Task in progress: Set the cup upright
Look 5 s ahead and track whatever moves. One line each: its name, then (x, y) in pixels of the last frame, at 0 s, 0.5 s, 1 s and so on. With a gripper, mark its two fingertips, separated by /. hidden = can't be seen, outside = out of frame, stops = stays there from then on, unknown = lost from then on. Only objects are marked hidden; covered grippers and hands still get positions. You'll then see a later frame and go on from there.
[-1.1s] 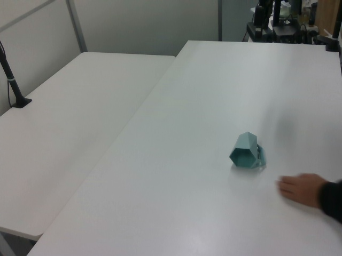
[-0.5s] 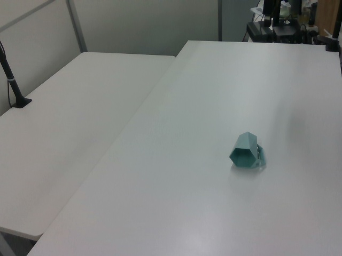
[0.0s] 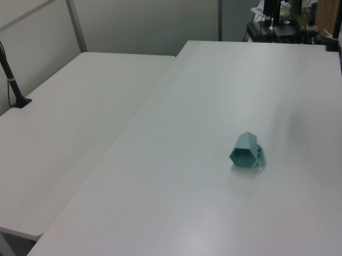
teal faceted cup: (247, 151) (247, 151) (247, 151) (247, 151) (247, 151) (247, 151) (247, 151) (247, 151) (246, 150) (243, 140) (236, 114)
gripper: (272, 17)/(267, 26) (264, 27)/(259, 38) (254, 62)/(248, 82) (244, 99)/(238, 125) (240, 122)/(235, 149) (239, 134)/(235, 162) (246, 138)/(240, 164) (246, 138)/(244, 149) (247, 137)/(246, 142) (243, 129)/(243, 130) (237, 103)/(237, 104)

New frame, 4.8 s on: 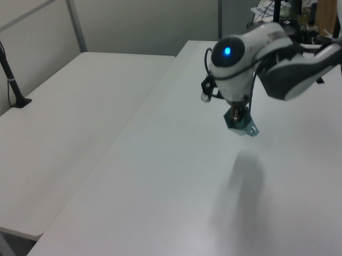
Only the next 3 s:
teal faceted cup: (240, 121) (227, 100) (235, 93) (240, 98) (242, 104) (241, 107) (241, 107)
gripper: (242, 110)/(242, 111) (230, 90)/(230, 90) (240, 85)/(239, 86) (246, 90)/(246, 91) (247, 95)/(246, 96) (251, 90)/(242, 97) (247, 69)/(234, 77)

